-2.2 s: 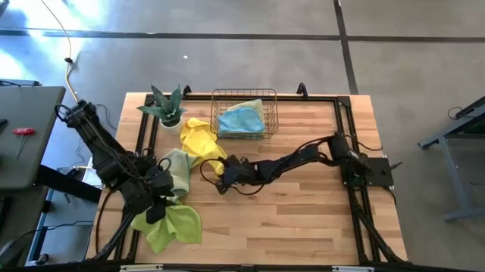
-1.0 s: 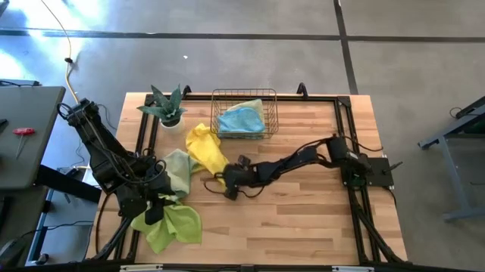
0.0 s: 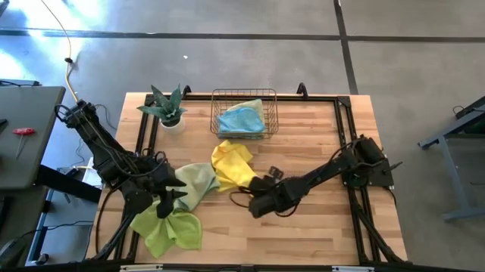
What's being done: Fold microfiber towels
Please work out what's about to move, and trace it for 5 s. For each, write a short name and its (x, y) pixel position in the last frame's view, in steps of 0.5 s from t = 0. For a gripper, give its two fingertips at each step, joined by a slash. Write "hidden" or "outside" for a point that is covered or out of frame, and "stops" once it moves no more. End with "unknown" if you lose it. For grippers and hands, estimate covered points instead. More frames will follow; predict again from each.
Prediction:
yellow towel: (233, 167) (241, 175) (248, 183) (255, 186) (261, 189) (265, 190) stops
robot's left gripper: (186, 186)/(187, 194) (188, 187)/(190, 194) (188, 188)/(189, 196) (194, 185)/(195, 193) (216, 203)/(216, 212) (228, 197)/(229, 205) (230, 197)/(230, 205) (233, 193)/(231, 201) (245, 190)/(242, 198) (252, 182)/(249, 189) (248, 177)/(246, 184)
robot's right gripper: (255, 191)/(259, 183) (246, 188)/(251, 182) (272, 203)/(275, 196) (281, 204)/(285, 196) (276, 208)/(281, 200) (291, 215)/(295, 207) (295, 220)/(299, 211) (287, 215)/(292, 207) (270, 203)/(275, 195) (280, 213)/(286, 207) (288, 214)/(294, 208)

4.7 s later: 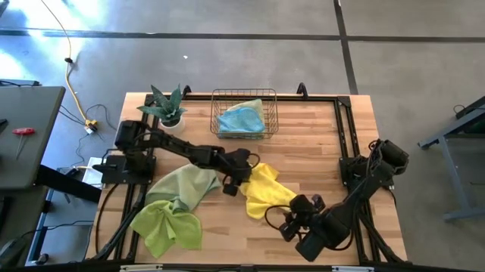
robot's left gripper: (251, 175)/(249, 181) (246, 183)/(243, 190) (247, 181)/(244, 187) (245, 181)/(243, 187) (243, 183)/(243, 183) (246, 180)/(246, 180) (245, 170)/(245, 170) (245, 173)/(245, 173) (244, 167)/(244, 167) (244, 163)/(244, 163) (244, 163)/(244, 163)
robot's right gripper: (285, 213)/(291, 208) (290, 214)/(296, 208) (291, 215)/(297, 209) (291, 215)/(298, 209) (293, 213)/(300, 207) (295, 200)/(302, 195) (286, 194)/(292, 188) (286, 201)/(290, 196) (291, 201)/(294, 195) (290, 198)/(293, 192) (289, 206)/(293, 198)

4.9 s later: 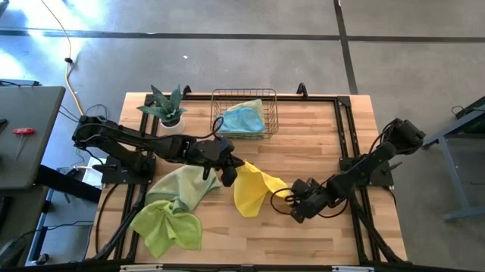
yellow towel: (257, 188) (257, 188) (260, 189) (265, 190) (270, 191) (269, 189) (271, 192) (279, 199) (279, 198) (276, 189) (272, 175)
robot's left gripper: (244, 163)/(244, 163) (244, 163)/(244, 163) (244, 164)/(244, 164) (246, 173)/(246, 173) (245, 183)/(245, 183) (245, 181)/(245, 181) (244, 176)/(243, 181) (246, 179)/(245, 189) (273, 183)/(275, 192) (273, 190)/(275, 198) (269, 186)/(272, 194)
robot's right gripper: (289, 206)/(293, 199) (285, 197)/(291, 189) (286, 191)/(289, 188) (289, 204)/(289, 204) (297, 195)/(297, 195) (303, 192)/(303, 192) (303, 192)/(303, 192) (304, 196)/(304, 196) (296, 187)/(296, 187) (286, 174)/(286, 174) (285, 153)/(285, 153)

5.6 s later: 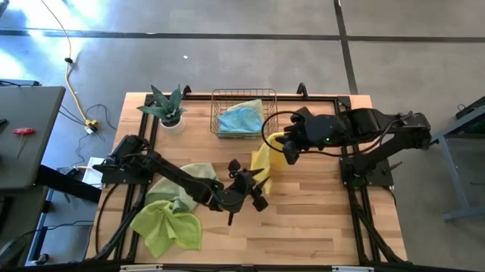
yellow towel: (268, 159) (264, 156) (264, 156) (264, 159) (270, 175) (261, 193) (262, 188) (264, 182) (264, 178) (260, 177) (243, 175)
robot's left gripper: (265, 170)/(270, 177) (258, 160)/(264, 165) (251, 165)/(257, 170) (248, 179)/(252, 183) (250, 186)/(250, 187) (240, 179)/(240, 180) (237, 166)/(237, 166) (234, 158)/(235, 158) stops
robot's right gripper: (276, 139)/(276, 139) (271, 140)/(271, 140) (271, 140)/(271, 140) (272, 145)/(272, 145) (288, 171)/(288, 171) (301, 186)/(301, 186) (305, 183)/(305, 183) (307, 183)/(306, 183) (312, 184)/(312, 184) (313, 185)/(313, 185) (310, 181)/(310, 180)

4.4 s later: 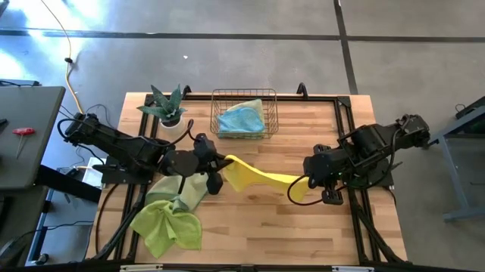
yellow towel: (264, 178) (244, 175) (241, 175) (238, 175) (238, 176) (237, 176) (237, 171) (236, 165) stops
robot's left gripper: (233, 160)/(233, 160) (234, 160)/(234, 160) (234, 160)/(234, 160) (233, 167)/(233, 167) (232, 171)/(232, 171) (233, 166)/(233, 166) (235, 155)/(235, 155) (236, 145)/(236, 145) (234, 138)/(234, 138) (238, 145)/(238, 145) (239, 147)/(239, 147)
robot's right gripper: (313, 185)/(313, 185) (311, 184)/(311, 182) (285, 180)/(287, 170) (257, 174)/(262, 164) (244, 190)/(251, 182) (256, 185)/(263, 177) (285, 163)/(293, 157) (260, 176)/(264, 172) (238, 176)/(244, 172) (234, 166)/(241, 164) (237, 164)/(245, 162)

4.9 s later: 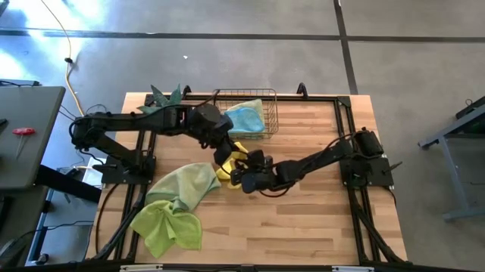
yellow towel: (233, 164) (237, 163) (242, 161) (244, 160) (244, 160) (244, 161) (240, 187) (244, 184) (250, 174) (252, 156) (253, 148)
robot's left gripper: (239, 148)/(239, 148) (239, 144)/(239, 144) (236, 142)/(236, 142) (235, 141)/(235, 141) (235, 140)/(235, 140) (233, 144)/(233, 144) (215, 177)/(215, 177) (212, 176)/(212, 176) (212, 164)/(212, 164) (218, 140)/(218, 140) (221, 147)/(221, 147)
robot's right gripper: (235, 163)/(243, 160) (245, 168)/(253, 166) (265, 170)/(273, 166) (256, 175)/(264, 173) (259, 179)/(267, 177) (264, 176)/(264, 176) (271, 194)/(271, 194) (278, 186)/(278, 186) (296, 172)/(296, 172) (304, 143)/(304, 143) (306, 151)/(306, 151)

